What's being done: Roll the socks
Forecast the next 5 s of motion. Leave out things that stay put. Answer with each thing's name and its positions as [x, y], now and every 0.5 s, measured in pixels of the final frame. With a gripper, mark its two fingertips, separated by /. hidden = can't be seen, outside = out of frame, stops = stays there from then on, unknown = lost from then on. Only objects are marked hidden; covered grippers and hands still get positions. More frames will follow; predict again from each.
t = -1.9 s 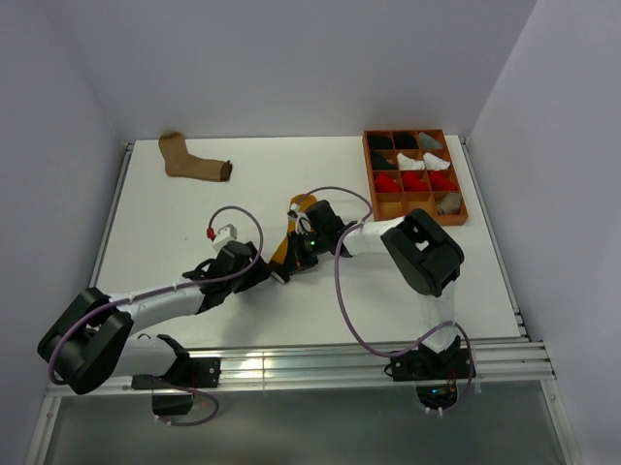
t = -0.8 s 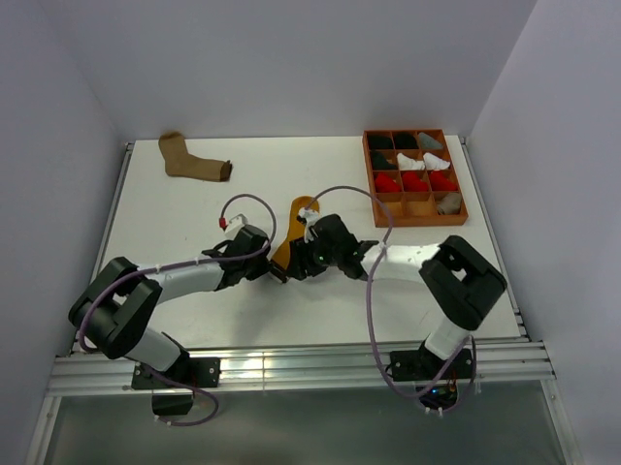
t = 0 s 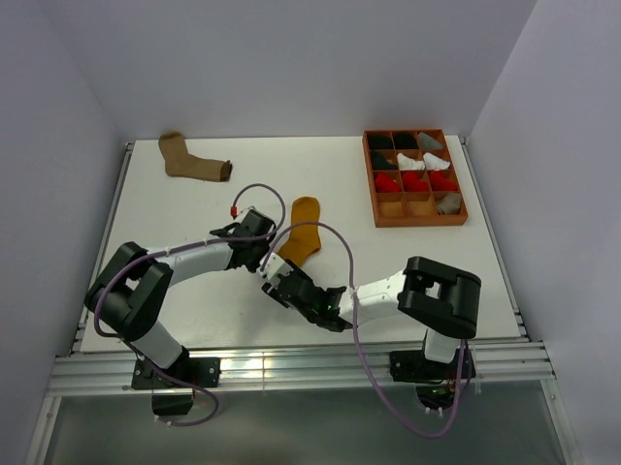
robot's left gripper: [272, 265]/[272, 265] [272, 265]/[272, 265] [263, 265]/[265, 264] [236, 268]/[254, 254] [231, 269]/[247, 251] [246, 274]/[262, 260] [260, 272]/[272, 262] [269, 263]/[275, 259] [271, 258]/[272, 258] [266, 260]/[267, 260] [266, 261]/[267, 260]
robot's right gripper: [277, 284]/[288, 271] [274, 281]/[280, 274] [272, 276]/[272, 276] [270, 277]/[270, 277] [277, 273]/[277, 273] [283, 270]/[283, 270] [286, 269]/[286, 269] [286, 269]/[286, 269] [292, 266]/[299, 264] [279, 279]/[288, 269] [275, 279]/[284, 268]

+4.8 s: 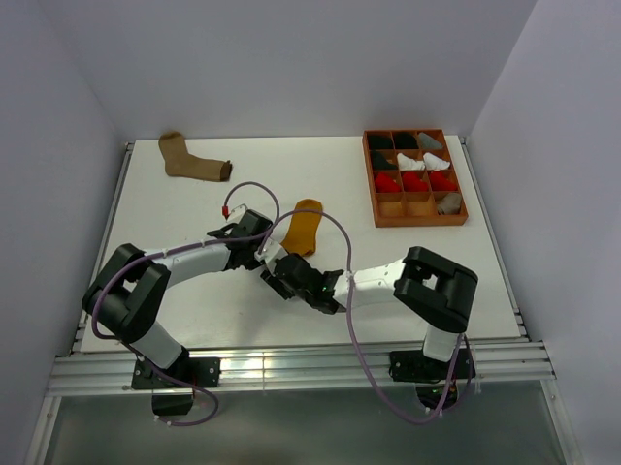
mustard-orange sock: [298, 234] [297, 234] [289, 238] [285, 238] [285, 237] [287, 236] [288, 236] [289, 236] [288, 237] stops
robot's left gripper: [266, 261]/[267, 260] [264, 260]/[265, 260] [250, 267]/[256, 263] [241, 272]/[256, 259] [253, 271]/[264, 261] [264, 261]/[269, 257] [261, 262]/[267, 259] [261, 263]/[267, 260] [258, 264]/[267, 259] [246, 267]/[262, 254] [252, 271]/[266, 260]
robot's right gripper: [276, 280]/[285, 269] [278, 273]/[280, 270] [272, 275]/[272, 275] [278, 273]/[278, 273] [280, 273]/[280, 273] [283, 270]/[287, 270] [278, 267]/[287, 259] [277, 276]/[283, 269] [278, 275]/[278, 275] [282, 272]/[282, 272] [284, 276]/[284, 276]

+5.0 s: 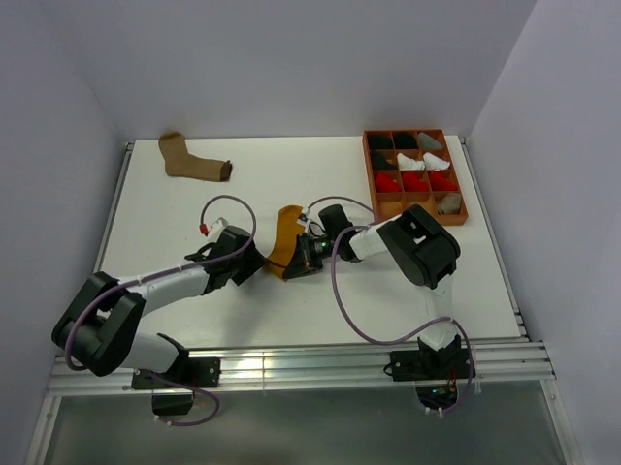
mustard-orange sock: [286, 240] [288, 238] [288, 237] [287, 238] [278, 243] [275, 246] [272, 249] [272, 248] [273, 246] [274, 245] [274, 252]
robot's left gripper: [252, 271]/[266, 260] [263, 264]/[271, 257] [266, 261]/[275, 256] [265, 261]/[274, 256] [248, 262]/[263, 252] [238, 275]/[254, 261] [250, 273]/[259, 265] [256, 267]/[263, 261] [256, 265]/[265, 260] [258, 264]/[266, 260] [249, 257]/[260, 251]
robot's right gripper: [284, 276]/[284, 276] [285, 272]/[289, 272] [281, 264]/[292, 256] [286, 270]/[292, 264] [274, 274]/[274, 274] [274, 274]/[274, 274] [273, 276]/[273, 276] [275, 263]/[284, 260] [270, 277]/[280, 266] [273, 280]/[279, 272] [271, 283]/[274, 279]

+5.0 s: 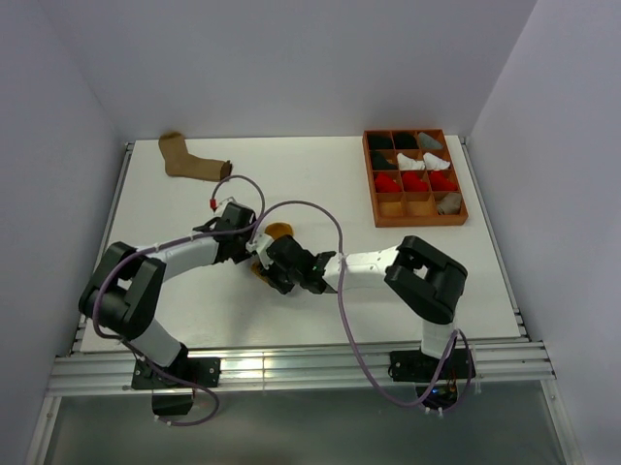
robot's left gripper: [250, 255]/[260, 250] [264, 243]/[266, 242] [269, 237]/[269, 237] [253, 245]/[264, 240] [248, 269]/[261, 260] [259, 268]/[269, 261] [260, 264]/[270, 258] [263, 257]/[274, 253] [264, 256]/[275, 252] [261, 256]/[274, 252] [248, 258]/[262, 251]
robot's right gripper: [271, 283]/[273, 280] [273, 286]/[276, 284] [276, 282]/[278, 282] [277, 279]/[279, 280] [274, 277]/[276, 278] [275, 276]/[278, 277] [276, 266]/[288, 256] [270, 279]/[282, 263] [274, 278]/[283, 266] [277, 274]/[277, 274] [275, 273]/[275, 273]

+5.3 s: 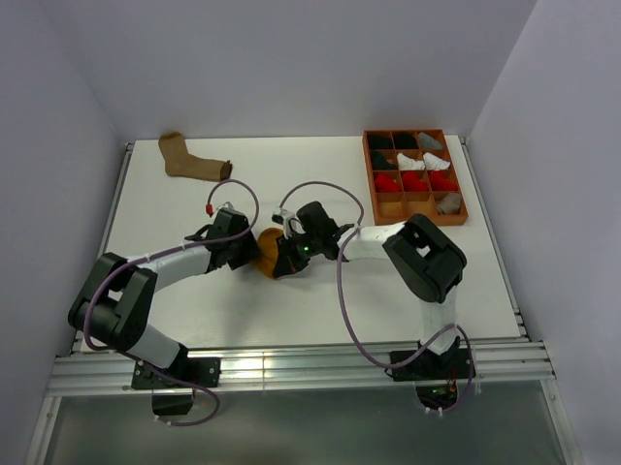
robot's left gripper: [249, 260]/[262, 253] [254, 256]/[260, 252] [261, 249]/[266, 247] [270, 246]/[275, 244] [270, 245]/[278, 242] [262, 249]/[277, 245] [250, 259]/[265, 252] [247, 260]/[260, 251] [247, 256]/[259, 248] [248, 254]/[260, 245] [251, 249]/[261, 241]
robot's right gripper: [274, 275]/[274, 275] [277, 269]/[277, 268] [269, 264]/[282, 253] [273, 263]/[285, 251] [278, 258]/[278, 258] stops

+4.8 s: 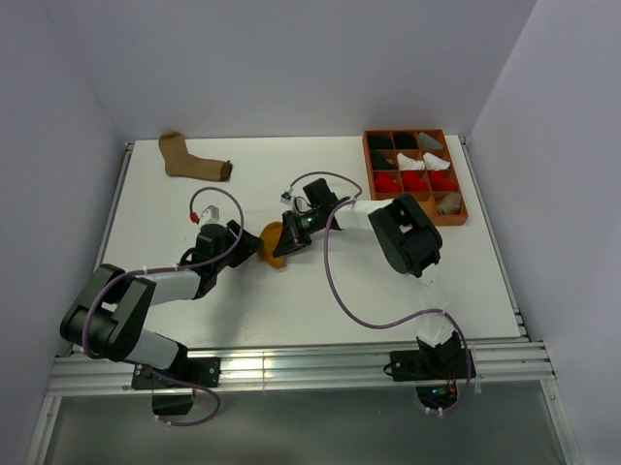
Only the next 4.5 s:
mustard-orange sock: [273, 244] [274, 243] [281, 237] [284, 235] [289, 236] [291, 250] [286, 258] stops
robot's left gripper: [249, 249]/[261, 240] [254, 244]/[263, 237] [262, 236]/[272, 231] [264, 234]/[274, 229] [267, 234]/[277, 229] [279, 247]/[289, 242] [274, 259]/[289, 251] [258, 266]/[274, 256] [264, 261]/[276, 254] [272, 255]/[280, 249]
robot's right gripper: [275, 256]/[275, 256] [275, 254]/[276, 255] [284, 246]/[297, 239] [272, 252]/[286, 239] [275, 253]/[284, 244] [289, 262]/[294, 258] [289, 267]/[291, 265] [289, 271]/[291, 271] [286, 268]/[287, 269] [288, 252]/[296, 251]

